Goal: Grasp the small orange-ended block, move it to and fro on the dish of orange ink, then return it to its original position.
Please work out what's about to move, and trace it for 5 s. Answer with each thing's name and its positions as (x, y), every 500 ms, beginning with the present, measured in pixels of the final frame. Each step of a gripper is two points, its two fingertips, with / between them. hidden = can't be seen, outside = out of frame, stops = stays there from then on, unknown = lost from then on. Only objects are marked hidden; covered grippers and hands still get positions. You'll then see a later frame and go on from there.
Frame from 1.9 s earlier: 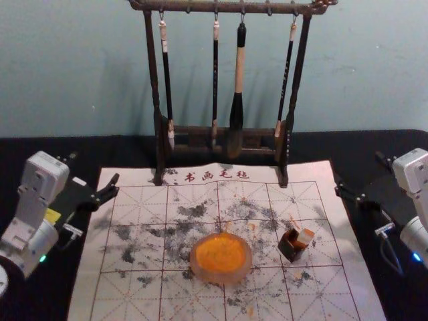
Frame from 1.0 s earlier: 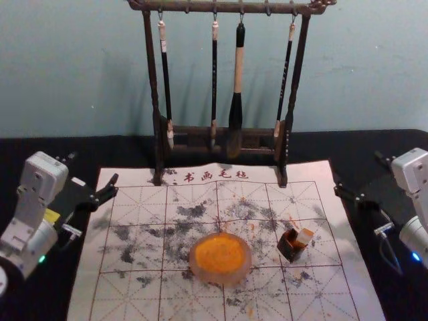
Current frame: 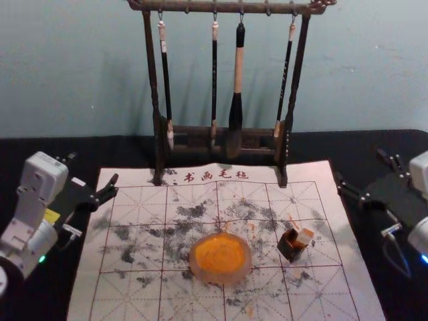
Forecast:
robot's right gripper: (339, 172)/(378, 151) (326, 197)/(361, 169) (307, 239)/(333, 205) (302, 248)/(327, 217) (299, 246)/(324, 215) (296, 244)/(320, 214) (293, 243)/(317, 212) (293, 243)/(317, 212) (296, 237)/(312, 216) (303, 230)/(309, 224) (305, 229)/(308, 225)

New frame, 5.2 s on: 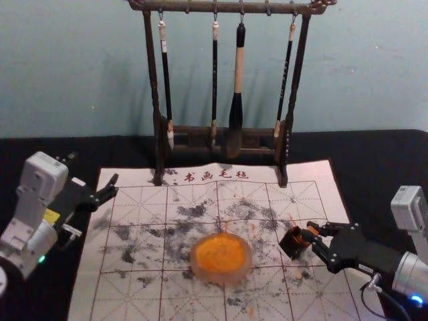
small orange-ended block: (304, 237) (304, 236) (301, 224) (295, 206) (281, 202) (255, 219) (233, 235) (224, 247) (226, 237) (236, 240) (234, 250)
robot's right gripper: (305, 229)/(308, 225) (303, 229)/(306, 224) (311, 217)/(314, 213) (309, 196)/(312, 192) (278, 185)/(281, 180) (245, 203)/(247, 198) (229, 229)/(231, 224) (219, 238)/(221, 233) (222, 226)/(224, 221) (233, 231)/(235, 226) (229, 244)/(231, 239)

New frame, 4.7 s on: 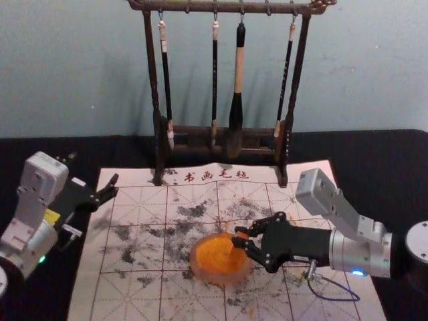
small orange-ended block: (239, 245) (231, 253) (223, 248) (227, 237) (230, 246) (233, 251) (235, 248) (237, 245) (238, 242) (234, 241) (230, 240)
robot's right gripper: (234, 237)/(236, 231) (225, 245)/(226, 239) (218, 239)/(220, 234) (223, 227)/(225, 222) (230, 231)/(232, 226) (226, 245)/(228, 239) (217, 240)/(219, 235) (226, 227)/(228, 222) (235, 235)/(237, 230) (228, 242)/(229, 236) (223, 234)/(224, 229)

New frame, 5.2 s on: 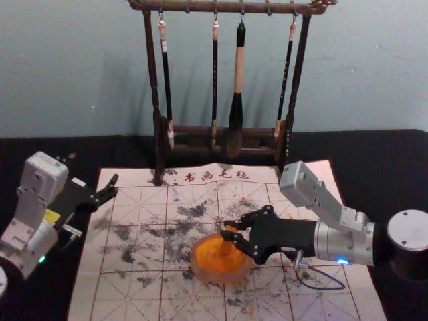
small orange-ended block: (229, 239) (240, 232) (271, 219) (285, 221) (295, 226) (303, 231) (301, 235) (299, 240) (298, 241) (299, 241) (303, 241)
robot's right gripper: (223, 230)/(225, 225) (235, 225)/(237, 220) (265, 209)/(267, 203) (307, 206)/(311, 201) (307, 212)/(310, 207) (301, 220)/(304, 215) (297, 227)/(300, 223) (296, 232)/(299, 227) (296, 232)/(299, 227) (296, 232)/(299, 227) (289, 239)/(302, 219)

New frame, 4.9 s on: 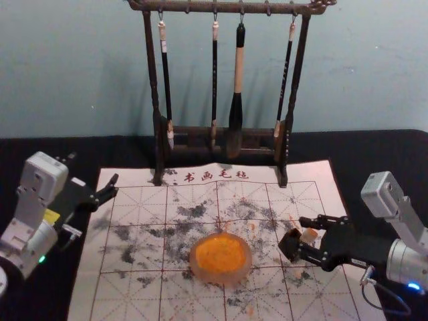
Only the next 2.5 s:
robot's right gripper: (291, 237)/(301, 221) (286, 245)/(305, 213) (286, 247)/(307, 212) (306, 195)/(337, 166) (344, 198)/(384, 174) (343, 207)/(383, 185)

